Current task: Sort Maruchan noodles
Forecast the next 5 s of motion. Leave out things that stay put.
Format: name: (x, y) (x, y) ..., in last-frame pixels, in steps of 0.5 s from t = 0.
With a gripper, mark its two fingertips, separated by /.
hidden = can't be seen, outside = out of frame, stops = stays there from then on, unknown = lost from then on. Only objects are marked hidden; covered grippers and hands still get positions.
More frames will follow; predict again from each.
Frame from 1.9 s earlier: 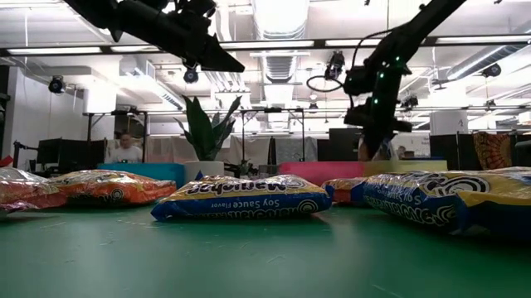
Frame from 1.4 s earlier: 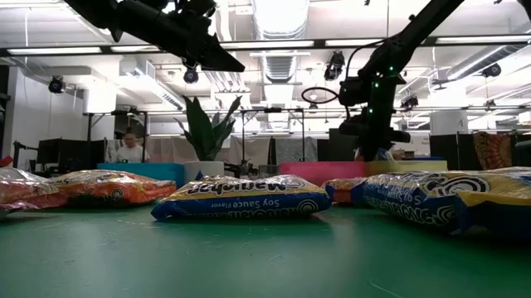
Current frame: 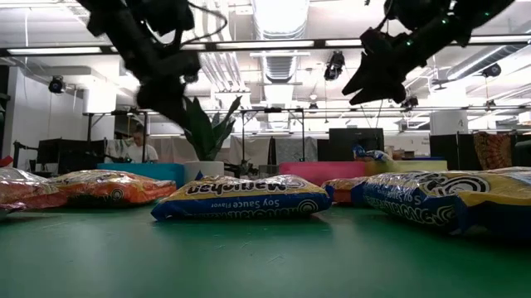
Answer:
orange noodle packet: hidden hidden hidden (102, 179) (123, 158) (186, 112) (265, 50) (303, 95) (303, 116) (302, 136) (303, 150)
robot's left gripper: (185, 132)/(185, 132) (126, 153)/(127, 153) (109, 167)/(122, 174) (106, 183)/(114, 191) (119, 169)/(119, 169) (192, 91)/(192, 91) (259, 37)/(259, 37) (298, 82)/(298, 82) (305, 111)/(305, 111) (299, 132)/(299, 131) (295, 138)/(295, 137)
robot's right gripper: (343, 94)/(350, 102) (344, 99)/(349, 107) (343, 99)/(347, 104) (345, 102)/(349, 108) (345, 102)/(349, 108) (345, 102)/(349, 108) (348, 103)/(352, 109) (362, 83)/(365, 90) (363, 86)/(366, 94) (353, 78)/(356, 86) (324, 95)/(329, 103)

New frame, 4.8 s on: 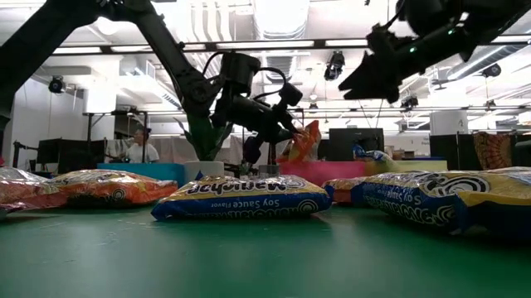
orange noodle packet: (302, 148) (303, 155) (305, 162) (306, 165) (307, 168) stops
robot's left gripper: (298, 133)/(299, 132) (294, 139)/(295, 138) (295, 140)/(301, 131) (302, 124)/(310, 119) (304, 157)/(309, 157) (310, 147)/(313, 147) (312, 152)/(314, 153) (311, 144)/(314, 145) (306, 76)/(307, 75) (282, 66)/(282, 64) (279, 73)/(280, 72)
robot's right gripper: (338, 90)/(342, 98) (313, 108)/(319, 115) (315, 108)/(321, 114) (321, 100)/(326, 107) (337, 84)/(342, 92) (338, 85)/(343, 93) (338, 85)/(342, 93) (340, 88)/(346, 96) (355, 101)/(358, 112) (399, 108)/(401, 128) (470, 176)/(470, 184)

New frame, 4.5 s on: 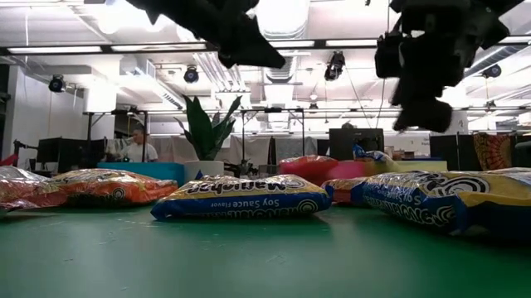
red noodle packet: (359, 190) (359, 190) (307, 189) (283, 189) (285, 187) (288, 183) (290, 182) (293, 182) (296, 181) (295, 171) (256, 106)
blue and yellow noodle packet: (499, 185) (499, 185) (418, 178) (377, 182) (379, 182) (382, 182) (383, 182) (385, 182) stops
blue and yellow soy sauce noodle packet: (242, 198) (242, 198) (209, 198) (187, 199) stops
robot's left gripper: (282, 66)/(282, 64) (279, 73)/(280, 72) (263, 84)/(264, 82) (247, 129)/(250, 124) (242, 158)/(252, 153) (236, 168)/(250, 157) (239, 172)/(258, 156) (258, 197)/(278, 175) (270, 187)/(276, 180) (273, 161)/(274, 161) (243, 94)/(243, 93)
robot's right gripper: (399, 108)/(401, 128) (470, 176)/(470, 184) (333, 129)/(334, 140) (316, 109)/(318, 117) (306, 160)/(309, 166) (318, 198)/(322, 199) (318, 204)/(322, 204) (316, 202)/(320, 202) (315, 187)/(319, 188) (315, 115)/(317, 121) (322, 60)/(322, 68)

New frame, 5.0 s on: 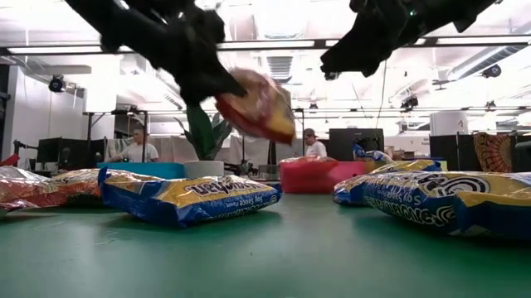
red noodle packet: (256, 106) (207, 45) (144, 84) (142, 122) (140, 144) (126, 152) (124, 155) (121, 155) (120, 157) (122, 163) (124, 166)
robot's left gripper: (243, 94)/(243, 93) (194, 40)/(194, 40) (141, 74)/(141, 74) (134, 119)/(134, 119) (137, 137)/(138, 137) (125, 146)/(125, 146) (119, 147)/(119, 147) (119, 149)/(120, 149) (117, 151)/(118, 152) (117, 150)/(121, 153) (116, 126)/(121, 130)
robot's right gripper: (322, 60)/(322, 68) (320, 66)/(321, 72) (320, 68)/(321, 73) (321, 70)/(322, 75) (323, 72)/(323, 78) (323, 73)/(324, 78) (324, 75)/(325, 80) stops

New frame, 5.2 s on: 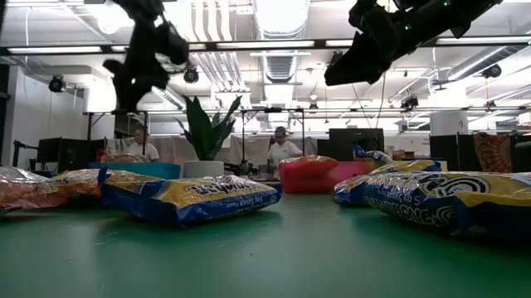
blue and yellow noodle packet: (387, 182) (387, 182) (387, 182) (387, 182) (379, 182) (334, 184) (325, 184) (325, 184) (320, 171) (313, 154) (307, 137)
robot's left gripper: (122, 110)/(128, 112) (193, 74)/(198, 72) (228, 62)/(227, 60) (247, 86)/(249, 85) (269, 103)/(271, 103) (268, 136)/(271, 135) (275, 172)/(276, 171) (277, 183)/(278, 183) (278, 201)/(278, 202) (277, 200)/(277, 200) (263, 155)/(263, 155)
robot's right gripper: (326, 78)/(326, 83) (346, 123)/(349, 131) (411, 137)/(421, 153) (434, 159)/(451, 169) (394, 156)/(411, 168) (319, 127)/(331, 146) (360, 146)/(376, 163) (341, 160)/(363, 179) (310, 172)/(330, 192) (301, 167)/(307, 175) (300, 122)/(300, 122)

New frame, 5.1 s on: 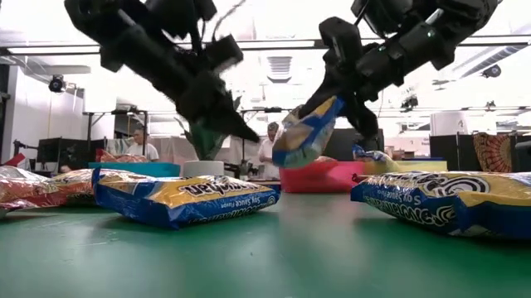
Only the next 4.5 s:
blue and yellow noodle packet: (305, 134) (335, 105) (383, 101) (406, 132) (401, 145) (396, 157) (396, 165) (396, 163) (401, 163) (402, 163)
robot's left gripper: (258, 137)/(258, 138) (241, 58)/(241, 58) (238, 47)/(238, 47) (237, 48)/(237, 48) (237, 50)/(237, 51) stops
robot's right gripper: (303, 115)/(303, 115) (327, 91)/(327, 91) (381, 90)/(381, 90) (397, 130)/(397, 130) (384, 144)/(384, 144) (388, 154)/(388, 154) (394, 166)/(394, 166) (390, 158)/(394, 154) (408, 156)/(410, 153) (400, 129)/(403, 127)

